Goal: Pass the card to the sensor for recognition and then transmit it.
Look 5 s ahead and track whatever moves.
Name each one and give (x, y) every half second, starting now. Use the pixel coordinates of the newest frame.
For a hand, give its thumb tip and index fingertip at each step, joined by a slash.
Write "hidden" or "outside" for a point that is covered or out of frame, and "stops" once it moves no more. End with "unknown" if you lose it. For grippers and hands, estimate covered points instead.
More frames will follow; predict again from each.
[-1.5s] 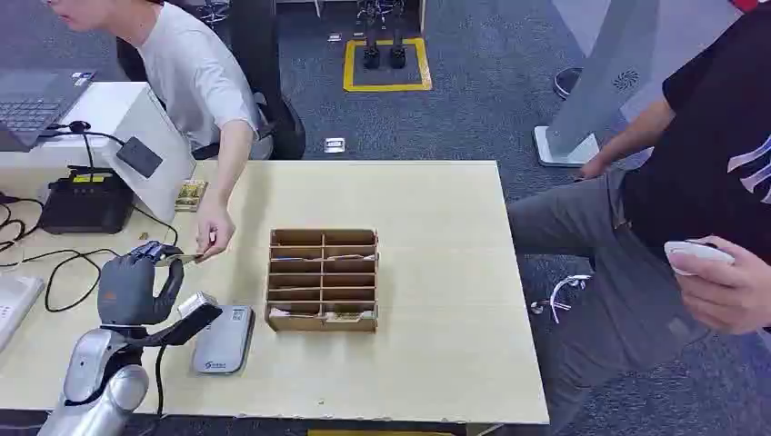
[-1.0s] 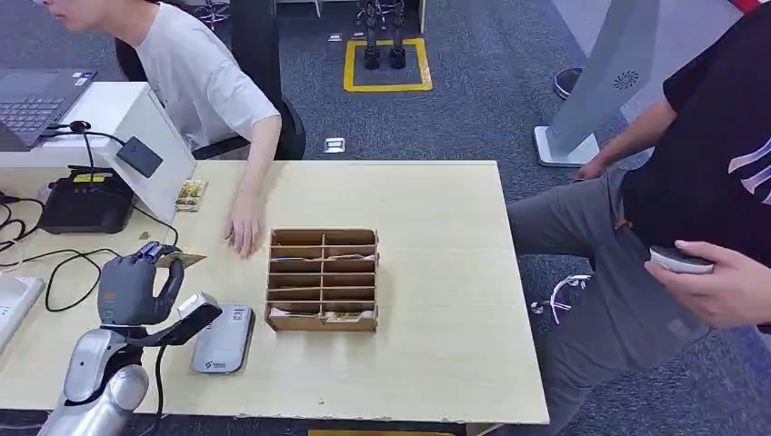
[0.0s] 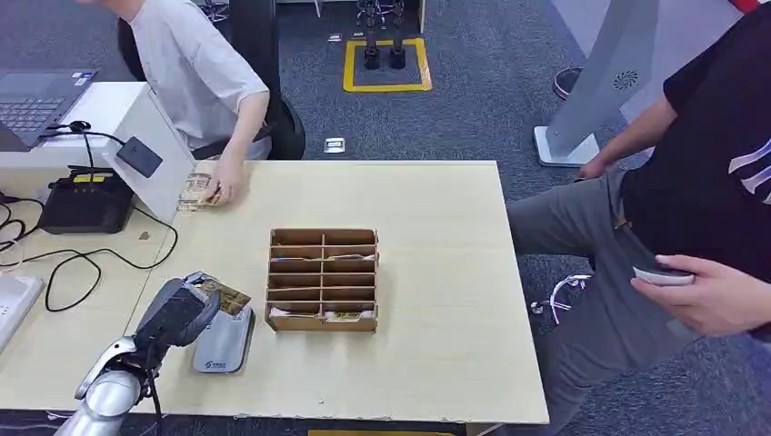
gold card: (225, 295) (220, 302) (214, 308) (212, 310) (217, 315) (221, 317) (205, 279) (166, 194) (139, 124) (196, 144) (244, 210)
gold card: (200, 190) (219, 200) (238, 209) (244, 213) (243, 210) (245, 211) (242, 216) (234, 220) (224, 222) stops
white remote control: (664, 275) (651, 282) (639, 289) (632, 290) (633, 284) (678, 246) (697, 178) (634, 139) (595, 141) (643, 155) (728, 173)
five-fingered robot hand: (216, 294)/(208, 279) (211, 300)/(204, 285) (207, 306)/(199, 291) (204, 309)/(198, 295) (211, 313)/(208, 299) (215, 314)/(214, 301) (197, 277)/(191, 264) (156, 195)/(146, 183) (134, 128)/(128, 116) (179, 148)/(165, 100) (184, 183)/(154, 103)
human hand on the left: (206, 195)/(214, 204) (221, 199)/(228, 211) (236, 202)/(243, 219) (243, 203)/(248, 220) (243, 203)/(250, 220) (245, 203)/(252, 220) (241, 209)/(247, 221) (211, 189)/(213, 198) (155, 124)/(147, 135) (208, 142)/(201, 157) (242, 207)/(250, 222)
human hand with watch on the right: (657, 258)/(631, 281) (643, 265)/(620, 289) (628, 273)/(609, 297) (621, 274)/(604, 298) (625, 268)/(604, 291) (676, 224)/(643, 246) (697, 156)/(662, 173) (630, 127)/(604, 134) (594, 130)/(566, 133) (641, 144)/(609, 151) (729, 165)/(691, 168)

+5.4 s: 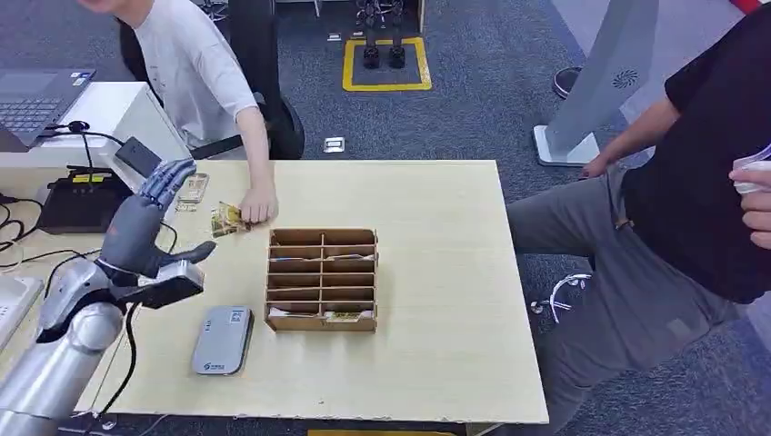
gold card: (235, 217) (229, 217) (220, 210) (202, 200) (191, 195) stops
gold card: (224, 222) (223, 220) (217, 212) (201, 201) (191, 196) stops
gold card: (296, 314) (296, 314) (296, 314) (296, 314) (296, 314) (296, 314) (296, 314) (296, 314) (296, 317) (265, 269) (130, 133)
white remote control: (761, 177) (714, 160) (683, 180) (668, 193) (664, 198) (658, 195) (648, 203) (644, 210) (649, 207) hidden (687, 218)
five-fingered robot hand: (213, 245)/(194, 166) (247, 353)/(263, 284) (293, 348)/(311, 282) (305, 348)/(323, 283) (300, 347)/(317, 282) (302, 348)/(318, 282) (306, 349)/(320, 282) (303, 345)/(315, 279) (298, 326)/(304, 314) (258, 265)/(264, 253) (119, 125)/(117, 110)
human hand on the left: (241, 208)/(245, 223) (235, 199)/(237, 230) (219, 205)/(222, 222) (190, 202)/(197, 213) (180, 198)/(186, 210) (172, 192)/(177, 208) (186, 188)/(191, 209) (195, 182)/(188, 206) (195, 179)/(188, 200) (194, 172)/(187, 199) (201, 137)/(192, 166)
human hand with watch on the right: (763, 166)/(730, 175) (713, 151)/(684, 155) (682, 172)/(654, 178) (668, 187)/(640, 193) (664, 192)/(636, 198) (660, 190)/(630, 196) (651, 198)/(621, 205) (647, 205)/(619, 214) (652, 202)/(625, 211) outside (705, 207)/(664, 224)

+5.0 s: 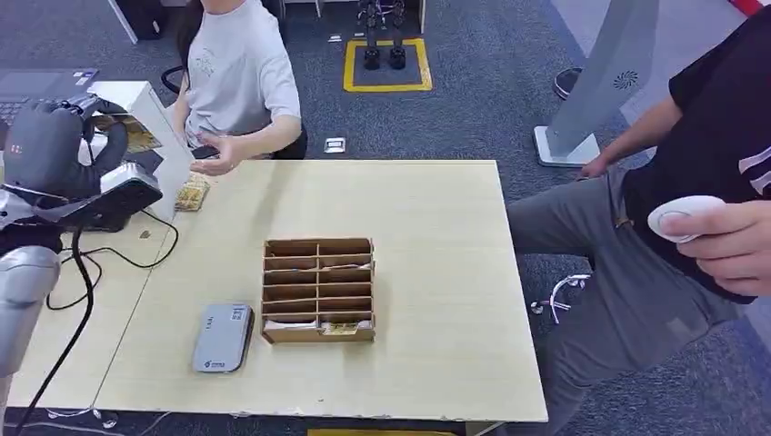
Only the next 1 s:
gold card: (130, 133) (142, 156) (154, 180)
white remote control: (687, 218) (713, 267) (740, 317)
five-fingered robot hand: (119, 125)/(117, 110) (135, 157)/(122, 123) (150, 189)/(128, 137)
human hand on the left: (201, 137)/(192, 166) (190, 158)/(182, 177) (179, 178)/(172, 188)
human hand with watch on the right: (705, 207)/(664, 224) (715, 248)/(699, 276) (726, 289)/(734, 328)

